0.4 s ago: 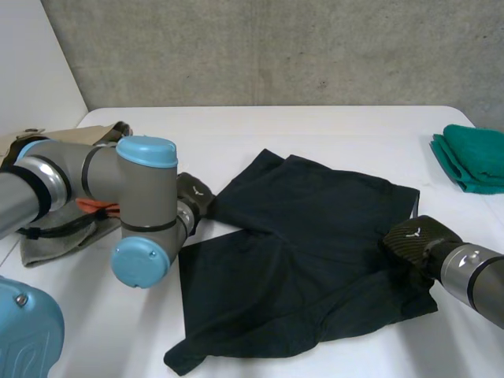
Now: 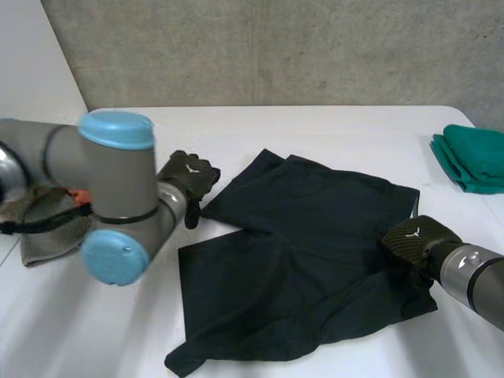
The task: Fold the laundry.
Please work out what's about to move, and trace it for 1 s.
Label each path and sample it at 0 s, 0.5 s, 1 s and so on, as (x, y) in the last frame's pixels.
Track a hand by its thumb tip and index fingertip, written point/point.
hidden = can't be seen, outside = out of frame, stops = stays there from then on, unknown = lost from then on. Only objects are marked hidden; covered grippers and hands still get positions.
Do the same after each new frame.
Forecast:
black shorts: (302, 260) (301, 255) (306, 272)
left robot hand: (191, 227)/(215, 181) (175, 373)/(209, 328) (193, 376)/(217, 353)
right robot hand: (405, 276)/(384, 252) (409, 258)/(392, 239) (432, 319)/(406, 289)

